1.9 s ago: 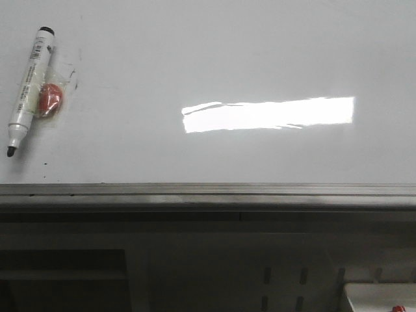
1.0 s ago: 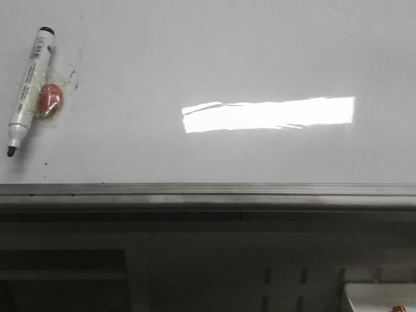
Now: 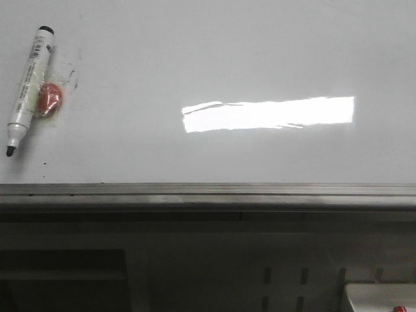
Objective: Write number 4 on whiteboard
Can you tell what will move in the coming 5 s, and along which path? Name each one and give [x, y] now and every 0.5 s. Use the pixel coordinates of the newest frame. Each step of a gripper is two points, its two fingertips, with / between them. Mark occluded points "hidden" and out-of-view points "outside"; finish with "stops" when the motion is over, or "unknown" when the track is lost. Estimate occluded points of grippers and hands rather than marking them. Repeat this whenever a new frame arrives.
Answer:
white marker with red magnet: [34, 92] [34, 92] [34, 92] [34, 92] [36, 91] [40, 90] [61, 77] [101, 51] [124, 36] [122, 24] [139, 5]
left gripper: outside outside outside outside outside outside [62, 125]/[33, 108] [94, 113]/[65, 84] [112, 107]/[83, 68] [104, 99]/[75, 59] [91, 85]/[66, 44]

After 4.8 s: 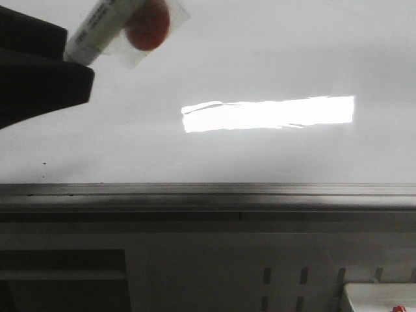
white marker with red magnet: [122, 5] [163, 4] [195, 19] [220, 45] [212, 42] [199, 76] [142, 84] [98, 69] [76, 66] [66, 73] [68, 85]
left gripper: [91, 85]/[66, 44] outside outside outside outside outside [99, 141]/[72, 96] [98, 139]/[68, 103] [85, 128]/[53, 108] [80, 120]/[45, 113] [86, 117]/[45, 122]
right gripper: outside outside outside [229, 23]/[254, 26] [213, 9]/[237, 12] [195, 44]/[221, 46] [135, 45]/[167, 47] [91, 24]/[128, 27] [89, 9]/[143, 10] outside outside

